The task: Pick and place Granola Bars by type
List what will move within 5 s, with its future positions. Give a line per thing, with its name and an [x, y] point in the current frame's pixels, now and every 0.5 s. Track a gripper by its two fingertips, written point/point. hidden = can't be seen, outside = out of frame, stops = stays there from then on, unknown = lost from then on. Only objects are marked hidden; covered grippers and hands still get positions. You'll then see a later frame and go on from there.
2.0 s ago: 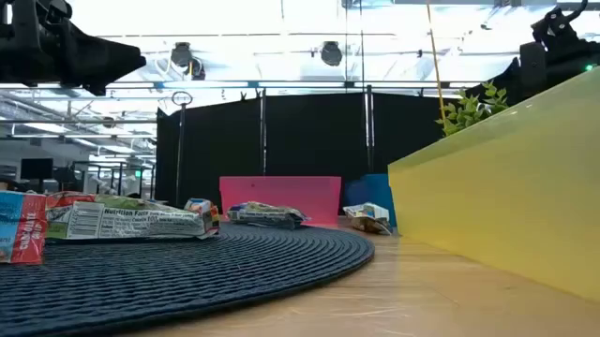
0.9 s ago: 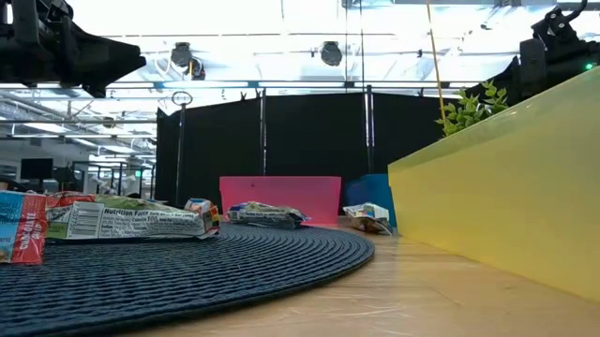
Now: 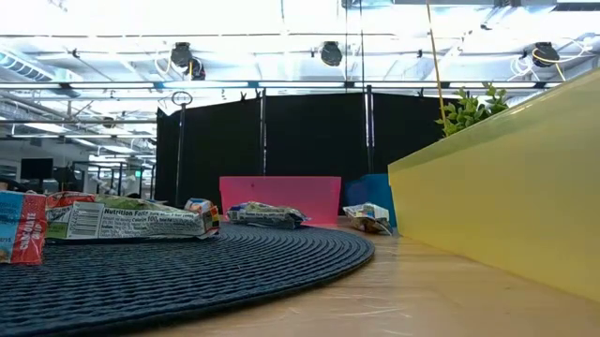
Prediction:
white granola bar: [367, 218] [367, 218] [367, 218] [367, 218] [367, 218] [367, 218] [367, 218] [367, 218] [367, 218] [367, 207] [365, 166]
robot's right gripper: outside outside/[341, 0] outside outside outside outside [345, 119]/[358, 124] [331, 171]/[366, 180] [351, 199]/[380, 204] [361, 224]/[388, 229] [347, 222]/[350, 223]

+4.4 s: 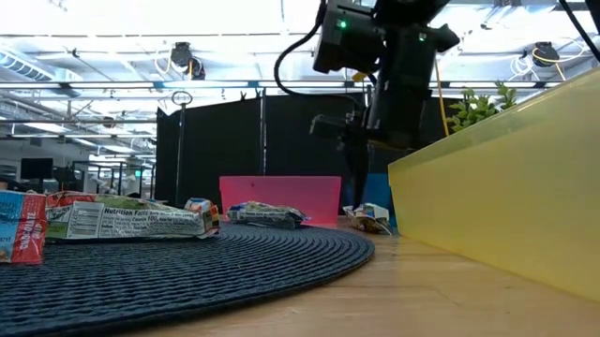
white granola bar: [367, 218] [365, 177] [363, 136] [362, 111] hidden hidden hidden hidden hidden hidden hidden
robot's left gripper: outside outside outside outside outside outside [126, 81]/[132, 74] [74, 118]/[87, 110] [82, 182]/[116, 178] [97, 221]/[121, 221] [163, 144]/[167, 142]
robot's right gripper: [361, 222]/[391, 228] [348, 228]/[355, 230] [328, 151]/[330, 152] [396, 144]/[397, 145] [417, 197]/[418, 197] [413, 199]/[426, 202] [357, 129]/[373, 138] [334, 97]/[349, 111] [334, 50]/[346, 69] [348, 16]/[358, 38] [339, 7]/[350, 30]

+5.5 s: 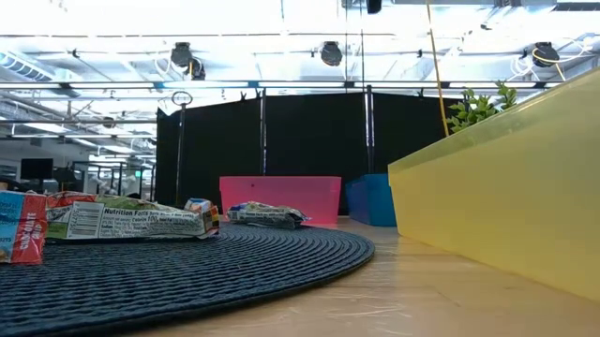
robot's left gripper: outside outside outside outside outside outside outside [220, 25]/outside [227, 80]/[207, 75] [256, 169]/[222, 175] [277, 207]/[250, 217]
robot's right gripper: outside outside outside outside outside [369, 118]/[369, 118] [392, 178]/[393, 178] [404, 188]/[412, 188] [362, 99]/[371, 114] outside outside

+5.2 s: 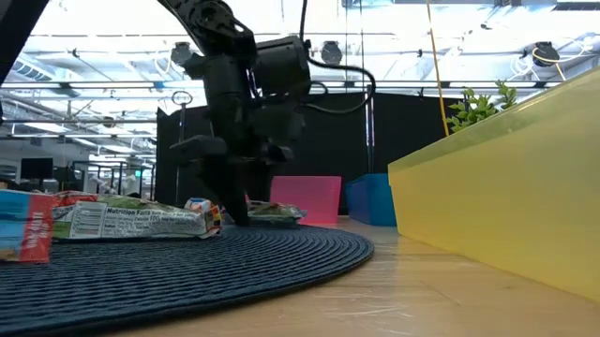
green and blue granola bar: [264, 213] [263, 110] hidden hidden hidden [366, 78] [382, 169] hidden hidden hidden hidden
robot's left gripper: [261, 222]/[244, 227] [267, 108]/[266, 108] outside outside outside outside [236, 16]/outside [181, 65]/[185, 54] [108, 101]/[128, 102] [63, 169]/[89, 173] [103, 181]/[128, 180]
robot's right gripper: outside outside outside outside outside [365, 85]/[366, 86] [377, 173]/[378, 173] [390, 179]/[398, 181] [374, 96]/[383, 106] [371, 37]/[374, 54] [374, 20]/[375, 40]

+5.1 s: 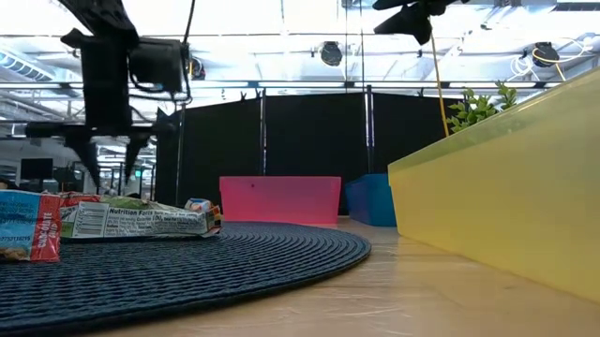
green and orange granola bar: hidden hidden hidden hidden hidden hidden [253, 22] hidden hidden hidden [461, 47]
robot's left gripper: [99, 188]/[124, 187] [69, 189]/[96, 191] [58, 191]/[85, 196] [51, 205]/[77, 212] [71, 209]/[74, 209] [154, 124]/[155, 124] outside outside outside outside outside
robot's right gripper: [373, 18]/[374, 38] [376, 18]/[376, 38] [385, 6]/[382, 28] outside/[393, 19] outside/[393, 20] [394, 2]/[393, 25] outside outside outside outside [435, 47]/[435, 51]

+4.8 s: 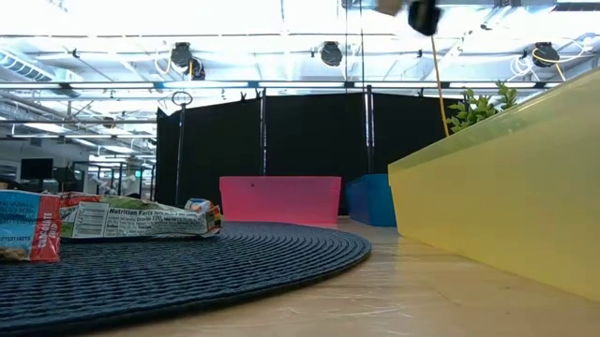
green and orange granola bar: [388, 2] [507, 83] [515, 90] [506, 69] hidden hidden hidden hidden hidden hidden hidden
robot's left gripper: outside outside [234, 17]/[249, 1] [234, 19]/[249, 3] [235, 24]/[249, 11] [232, 30]/[246, 17] [129, 84]/[155, 86] [84, 171]/[118, 174] [83, 206]/[119, 204] [88, 223]/[115, 219] [167, 169]/[169, 168]
robot's right gripper: outside [491, 148]/[491, 151] [544, 134]/[543, 138] [507, 39]/[506, 44] [576, 140]/[573, 144] outside outside outside outside outside outside

